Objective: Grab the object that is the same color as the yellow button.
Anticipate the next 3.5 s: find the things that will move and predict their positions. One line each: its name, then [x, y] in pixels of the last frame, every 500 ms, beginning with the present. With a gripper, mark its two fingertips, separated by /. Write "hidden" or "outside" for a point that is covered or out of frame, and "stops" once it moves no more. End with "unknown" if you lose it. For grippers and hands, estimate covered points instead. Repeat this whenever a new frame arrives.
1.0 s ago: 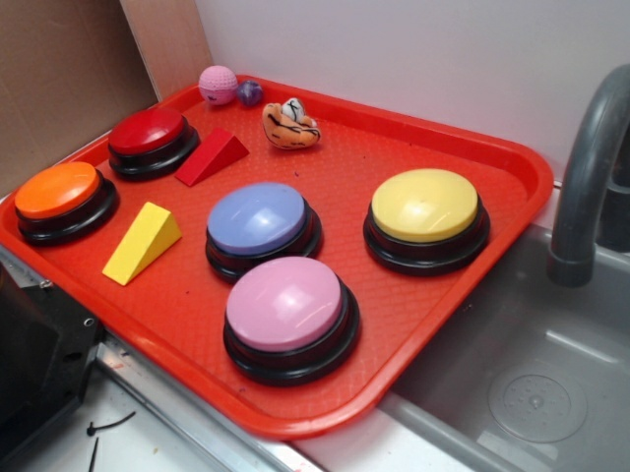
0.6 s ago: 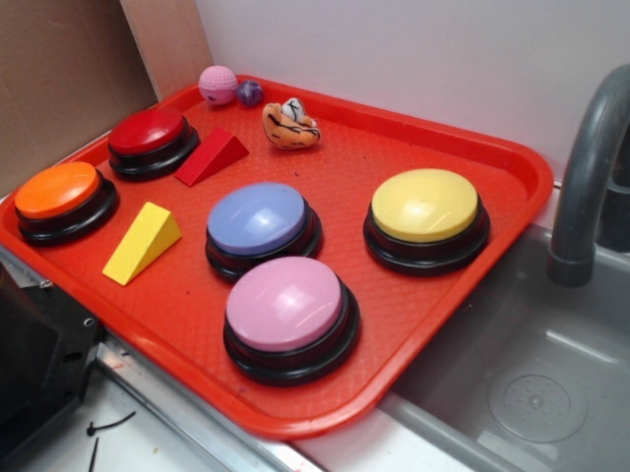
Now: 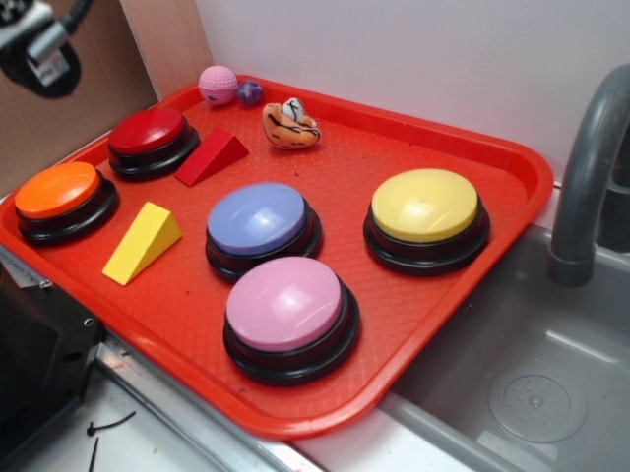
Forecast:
yellow wedge block: [144, 242] [144, 242] [144, 242] [144, 242] [145, 242] [141, 233] [132, 215] [124, 202]
robot's right gripper: [18, 54]/[67, 76] [49, 142]/[89, 165] [70, 195]/[116, 222] [110, 219]/[160, 246] [140, 234]/[187, 261] [154, 234]/[184, 253] [155, 238]/[178, 256] [145, 174]/[170, 189]

